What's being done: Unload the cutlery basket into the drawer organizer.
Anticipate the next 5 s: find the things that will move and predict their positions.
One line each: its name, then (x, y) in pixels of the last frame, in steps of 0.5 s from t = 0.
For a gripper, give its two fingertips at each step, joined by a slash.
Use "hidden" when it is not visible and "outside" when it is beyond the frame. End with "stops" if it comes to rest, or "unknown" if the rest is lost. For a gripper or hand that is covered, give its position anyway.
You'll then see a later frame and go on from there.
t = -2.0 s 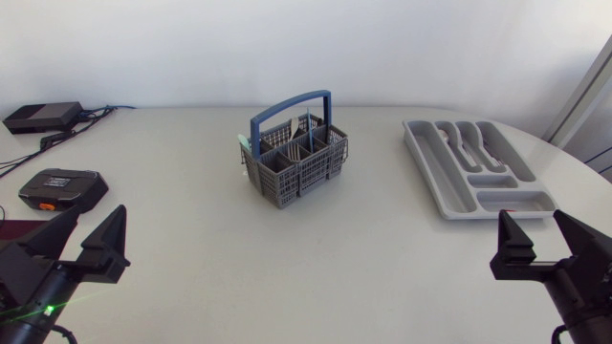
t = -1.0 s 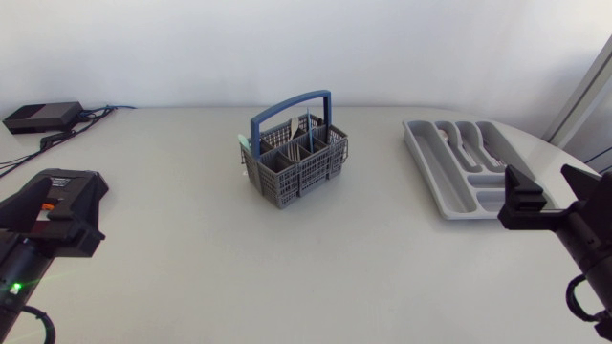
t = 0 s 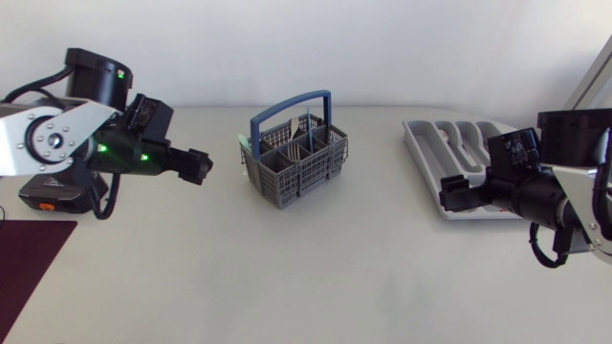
gray cutlery basket with blue handle: (295, 158) (295, 158) (295, 158) (289, 161) (266, 195) (260, 209) (260, 209) (260, 209) (260, 206) (269, 204) (289, 204)
blue straw: (318, 143) (318, 143) (318, 143) (312, 146) (290, 176) (287, 188) (287, 188) (287, 188) (290, 188) (309, 212) (324, 219)
blue straw: (311, 140) (311, 140) (311, 140) (305, 142) (281, 174) (280, 186) (280, 186) (280, 186) (283, 184) (293, 189) (313, 194)
metal fork: (292, 164) (292, 164) (292, 164) (290, 170) (261, 211) (253, 229) (253, 229) (253, 229) (251, 226) (238, 222) (248, 214)
robot's left gripper: (182, 156)/(217, 168) (231, 133)/(260, 145) (254, 136)/(270, 143) (253, 146)/(258, 149) (218, 186)/(223, 190) (183, 196)/(200, 213) (156, 208)/(167, 217) (188, 226)/(188, 226) (207, 218)/(207, 218) (221, 198)/(221, 198) (244, 190)/(244, 190)
robot's right gripper: (438, 184)/(485, 173) (414, 191)/(454, 177) (404, 197)/(443, 181) (403, 199)/(442, 181) (404, 200)/(445, 179) (391, 203)/(430, 181) (360, 194)/(385, 179) (337, 178)/(340, 176) (320, 181)/(321, 180) (329, 196)/(329, 196) (347, 210)/(348, 209)

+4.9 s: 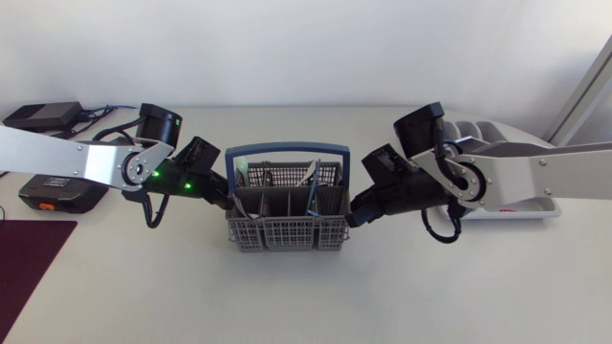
blue straw: (323, 219) (325, 219) (323, 219) (323, 219) (323, 219) (323, 219) (323, 219) (323, 220) (326, 216) (348, 192) (418, 158)
robot's left gripper: (243, 190)/(243, 190) (241, 187)/(241, 187) (218, 186)/(218, 186) (223, 196)/(223, 197) (206, 179)/(213, 188) (203, 200)/(215, 218) (204, 206)/(217, 227) (205, 206)/(218, 227) (207, 207)/(220, 229) (212, 209)/(224, 231) (217, 211)/(229, 233)
robot's right gripper: (345, 210)/(346, 209) (352, 210)/(353, 209) (365, 200)/(371, 197) (371, 203)/(380, 197) (344, 221)/(363, 202) (312, 231)/(332, 202) (314, 227)/(325, 209) (310, 218)/(314, 213) (314, 203)/(315, 203) (337, 164)/(337, 164) (432, 128)/(433, 128)

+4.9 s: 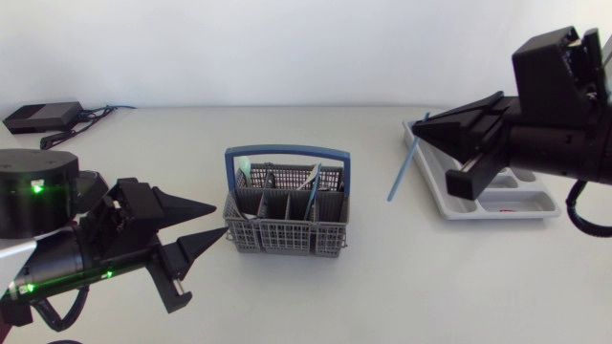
blue straw: (408, 157) (455, 164) (467, 168) (455, 170) (448, 177) (447, 183) stops
robot's left gripper: (216, 210)/(229, 233) (220, 212)/(233, 235) (228, 211)/(240, 234) (229, 211)/(241, 234) (230, 212)/(242, 235) (267, 195)/(281, 218) (291, 185)/(307, 202) (309, 177)/(327, 193) (312, 174)/(329, 187) (327, 177)/(331, 180) (320, 185)/(321, 185)
robot's right gripper: (417, 130)/(417, 130) (468, 148)/(468, 148) (469, 143)/(469, 143) (450, 141)/(451, 141) (438, 152)/(443, 152) (439, 146)/(459, 145) (440, 168)/(466, 166) (434, 174)/(461, 171) (429, 179)/(455, 175) stops

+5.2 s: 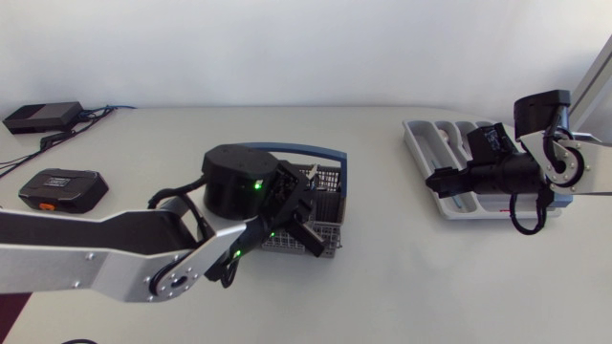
blue straw: hidden hidden (293, 145) (301, 160) (310, 174) (311, 179) (337, 193) (417, 180) (455, 159) (455, 159) (448, 171)
robot's left gripper: (317, 194)/(317, 194) (311, 167)/(312, 167) (304, 109)/(305, 110) (323, 144)/(324, 144) (326, 140)/(326, 140) (322, 138)/(323, 139) (301, 101)/(325, 109) (218, 65)/(245, 70) (189, 143)/(212, 166) (182, 185)/(202, 216) (195, 192)/(214, 225)
robot's right gripper: (424, 185)/(450, 181) (416, 181)/(443, 174) (380, 183)/(404, 164) (334, 205)/(355, 180) (297, 219)/(316, 197) (301, 207)/(304, 205) (315, 223)/(315, 222) (412, 196)/(413, 196) (454, 171)/(455, 171) (441, 179)/(442, 179) (440, 173)/(456, 171)

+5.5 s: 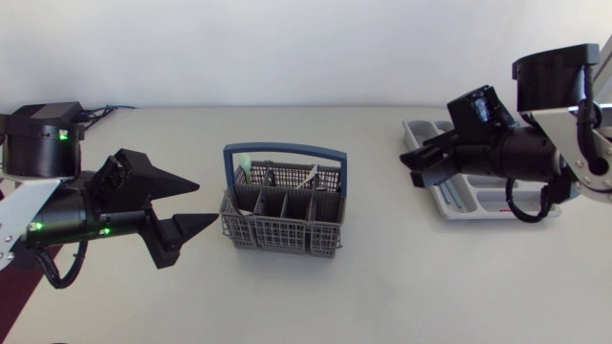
gray cutlery basket with blue handle: (284, 204) (284, 204) (284, 204) (284, 204) (284, 204) (284, 204) (284, 204) (284, 204) (284, 204) (292, 204) (302, 202)
metal fork: (245, 213) (245, 213) (245, 213) (245, 213) (245, 213) (245, 213) (245, 213) (245, 213) (247, 211) (257, 206) (271, 198)
robot's left gripper: (200, 187)/(219, 220) (207, 193)/(226, 224) (226, 201)/(243, 231) (237, 189)/(248, 208) (248, 190)/(253, 199) (234, 188)/(241, 199) (225, 192)/(234, 207) (231, 195)/(239, 206) (237, 199)/(238, 201) (251, 194)/(252, 195) (266, 165)/(266, 165)
robot's right gripper: (397, 161)/(421, 148) (314, 210)/(337, 183) (292, 230)/(312, 203) (290, 231)/(310, 203) (286, 234)/(305, 206) (282, 242)/(301, 214) (281, 241)/(300, 213) (283, 243)/(301, 215) (283, 244)/(302, 215) stops

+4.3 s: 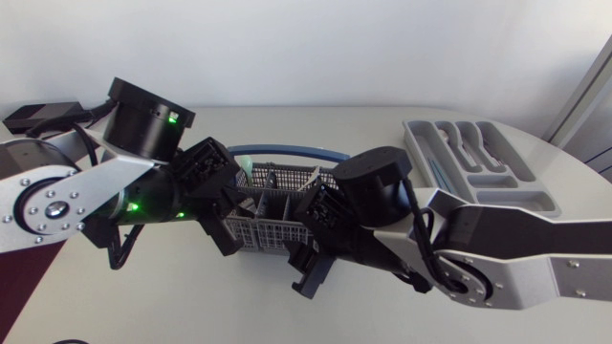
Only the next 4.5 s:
gray cutlery basket with blue handle: (287, 205) (300, 202) (304, 203) stops
metal fork: (251, 211) (268, 198) (276, 198) (278, 192) (271, 174) (265, 169) (258, 183) (252, 198) (278, 195) (355, 165)
robot's left gripper: (245, 198)/(245, 199) (261, 171)/(261, 172) (270, 169)/(270, 169) (265, 172)/(265, 172) (251, 150)/(251, 150) (234, 126)/(234, 127) (232, 170)/(232, 170) (225, 179)/(225, 179) (214, 133)/(230, 182) (172, 75)/(211, 120)
robot's right gripper: (283, 244)/(302, 216) (285, 247)/(303, 218) (285, 245)/(303, 216) (284, 242)/(302, 213) (286, 228)/(306, 198) (277, 207)/(299, 175) (261, 215)/(278, 183) (265, 229)/(268, 222) (267, 236)/(268, 236) (343, 191)/(343, 191)

